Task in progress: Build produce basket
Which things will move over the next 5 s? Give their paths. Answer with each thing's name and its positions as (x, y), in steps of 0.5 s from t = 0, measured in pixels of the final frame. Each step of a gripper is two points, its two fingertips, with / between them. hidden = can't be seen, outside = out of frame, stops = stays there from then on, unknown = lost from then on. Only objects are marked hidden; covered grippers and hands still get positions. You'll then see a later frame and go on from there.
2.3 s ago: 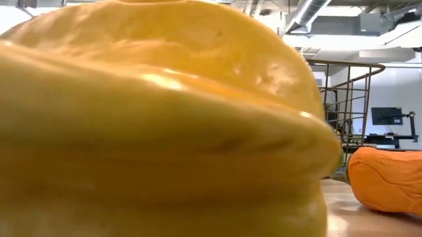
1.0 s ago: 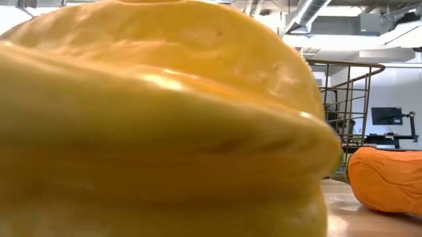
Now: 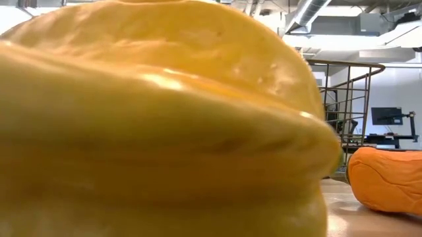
vegetable bunch with long green stalks: hidden hidden hidden hidden (274, 14) (300, 3) (228, 3) (235, 7) (238, 12) (246, 21) (275, 74)

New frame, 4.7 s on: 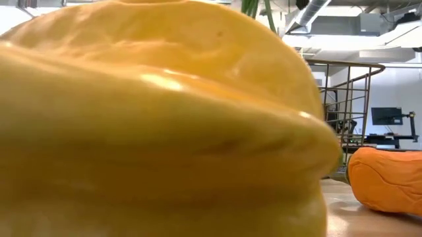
vegetable bunch with long green stalks: (252, 26) (290, 105) (293, 114) (293, 128) (297, 132) (284, 145) stops
black robot gripper: outside (247, 82)/(258, 87) (264, 104)/(275, 108) (278, 122)/(290, 124) (280, 128)/(292, 130) (260, 132)/(272, 134) (257, 128)/(280, 130) (244, 115)/(280, 118) (247, 109)/(284, 111) (246, 111)/(283, 112) (249, 115)/(286, 117)

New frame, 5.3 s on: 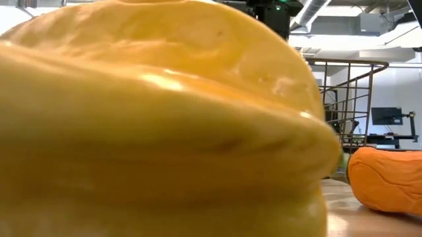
black robot gripper: (254, 118)/(290, 120) (245, 118)/(281, 120) (239, 118)/(273, 121) (245, 116)/(279, 119) (237, 113)/(270, 116) (227, 104)/(260, 108) (221, 104)/(254, 107) (221, 105)/(254, 108) (225, 102)/(258, 105) stops

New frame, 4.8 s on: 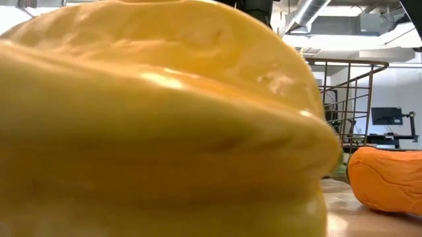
black robot gripper: (228, 102)/(260, 105) (228, 105)/(260, 109) (228, 105)/(260, 109) (226, 105)/(259, 109) (224, 105)/(257, 109) (221, 108)/(254, 111) (224, 109)/(254, 112) (226, 105)/(252, 109) (226, 108)/(247, 111) (224, 112)/(242, 114) (223, 113)/(237, 115)

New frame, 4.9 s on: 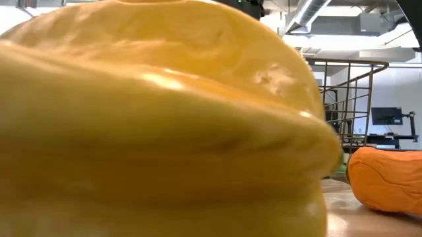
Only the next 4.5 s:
vegetable bunch with long green stalks: (284, 145) (284, 144) (287, 142) (289, 142) (292, 142) (296, 142) stops
black robot gripper: (224, 112)/(239, 114) (218, 115)/(231, 117) (228, 109)/(241, 111) (232, 109)/(245, 111) (241, 107)/(259, 110) (255, 93)/(282, 97) (286, 62)/(312, 69) (350, 28)/(367, 42) outside outside

